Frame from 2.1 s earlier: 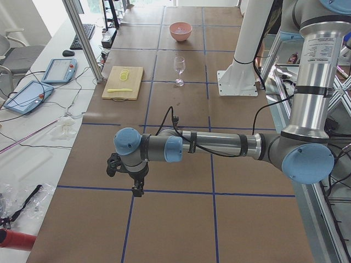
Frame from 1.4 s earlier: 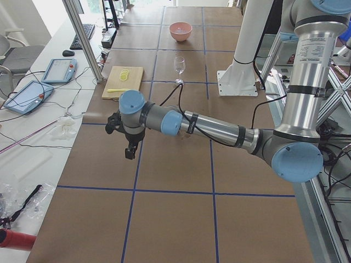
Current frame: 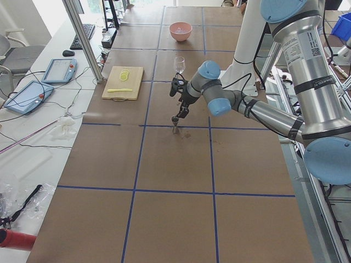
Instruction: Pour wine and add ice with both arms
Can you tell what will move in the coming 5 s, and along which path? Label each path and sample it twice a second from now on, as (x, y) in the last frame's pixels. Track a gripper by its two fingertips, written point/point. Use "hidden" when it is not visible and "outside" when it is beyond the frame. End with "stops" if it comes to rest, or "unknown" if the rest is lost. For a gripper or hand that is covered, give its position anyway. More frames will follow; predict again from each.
steel jigger: (175, 124) (175, 124) (175, 124) (175, 124) (175, 124) (175, 124) (175, 124) (175, 120) (175, 115) (174, 109) (173, 96)
robot's left gripper: (180, 118)/(182, 104) (185, 123)/(186, 109) (185, 128)/(185, 115) (177, 130)/(177, 118) (174, 130)/(174, 119) (172, 129)/(172, 121) (171, 128)/(171, 125) (171, 127)/(171, 124) (171, 121)/(171, 118) (171, 112)/(171, 110) (169, 97)/(169, 95)

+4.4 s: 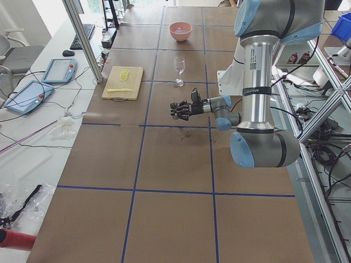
steel jigger: (174, 111) (173, 98) (171, 86) (171, 77) (172, 68) (172, 60) (176, 60) (179, 60) (179, 61) (178, 59) (177, 57)
robot's left gripper: (171, 115)/(171, 112) (170, 100)/(170, 97) (167, 87)/(168, 84) (167, 77)/(168, 74) (167, 70)/(168, 68) (168, 63)/(169, 61) (172, 61)/(174, 60) (175, 62)/(176, 61) (175, 63)/(176, 63) (174, 61)/(176, 62) (173, 58)/(174, 60)
robot's right gripper: (168, 3)/outside (168, 3)/outside (168, 4)/(169, 1) (169, 8)/(170, 5) (172, 15)/(173, 10) (176, 20)/(176, 16) (179, 23)/(179, 18) stops

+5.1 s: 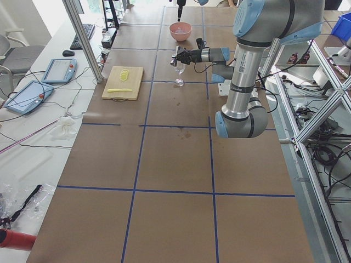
steel jigger: (177, 56) (177, 56) (177, 56) (177, 56) (177, 56) (175, 68) (174, 81) (175, 92) (175, 97) (175, 101) (175, 104)
robot's left gripper: (172, 57)/(173, 59) (171, 55)/(172, 57) (171, 55)/(172, 58) (172, 56)/(173, 59) (172, 56)/(172, 58) (170, 66)/(171, 68) (169, 80)/(170, 82) (169, 92)/(170, 93) (169, 99)/(170, 100) (169, 103)/(170, 104) (169, 104)/(170, 105)
robot's right gripper: (179, 23)/(180, 18) (179, 23)/(180, 18) (179, 23)/(180, 18) (179, 23)/(180, 18) (179, 23)/(180, 18) (179, 23)/(179, 18) (179, 25)/(180, 20) (180, 30)/(181, 25) (180, 33)/(181, 28) (180, 33)/(180, 30) (179, 32)/(180, 31)

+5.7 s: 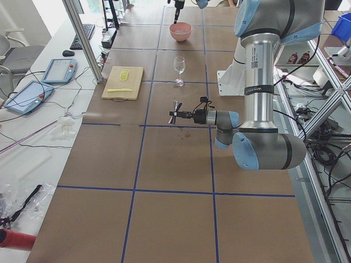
steel jigger: (175, 113) (177, 112) (179, 111) (180, 111) (179, 113) (178, 120) (177, 125) stops
clear ice cube: (175, 24) (175, 23) (174, 22) (174, 22) (174, 22) (174, 22) (174, 22) (174, 22) (173, 19) stops
robot's left gripper: (170, 112)/(170, 113) (172, 114)/(173, 113) (174, 112)/(176, 110) (176, 110)/(177, 107) (178, 116)/(178, 112) (177, 129)/(178, 126) (173, 128)/(174, 125) stops
robot's right gripper: (176, 26)/(176, 24) (175, 24)/(176, 23) (175, 24)/(175, 22) (175, 24)/(175, 22) (175, 24)/(175, 22) (175, 24)/(175, 22) (175, 24)/(175, 22) (175, 23)/(175, 22) (174, 21)/(174, 20) stops

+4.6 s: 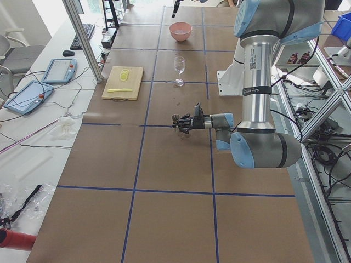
clear ice cube: (173, 18) (173, 17) (173, 18) (173, 19) (173, 20) (173, 23) (174, 34) (177, 43) (180, 50) (181, 54) (179, 55)
robot's left gripper: (173, 126)/(173, 123) (173, 126)/(173, 123) (173, 127)/(174, 121) (176, 125)/(179, 114) (179, 128)/(183, 116) (187, 125)/(192, 113) (190, 121)/(195, 109) (189, 120)/(192, 106) (182, 114)/(185, 99) stops
robot's right gripper: (173, 19)/(173, 19) (173, 18)/(173, 18) (173, 18)/(173, 18) (173, 20)/(173, 21) (173, 21)/(174, 22) (174, 23)/(175, 24) (175, 34)/(175, 34) (177, 46)/(177, 46) (182, 52)/(182, 52) (181, 56)/(181, 56) (179, 57)/(179, 57)

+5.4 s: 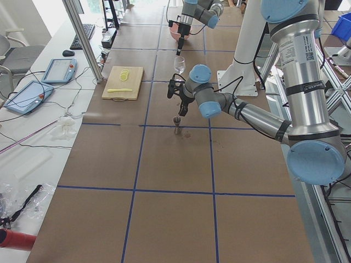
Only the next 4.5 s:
clear ice cube: (178, 55) hidden hidden hidden hidden hidden (179, 69) stops
robot's left gripper: (180, 114)/(183, 99) (174, 114)/(177, 100) (155, 108)/(160, 96) (134, 115)/(141, 103) (124, 133)/(133, 118) (121, 145)/(130, 130) (124, 150)/(132, 134) (129, 156)/(137, 139) (136, 162)/(143, 144) (142, 182)/(148, 164)
robot's right gripper: (178, 57)/(178, 56) (180, 52)/(180, 51) (176, 43)/(177, 39) (172, 33)/(172, 27) (168, 18)/(166, 12) (169, 8)/(167, 3) (169, 7)/(168, 2) (171, 6)/(170, 1) stops

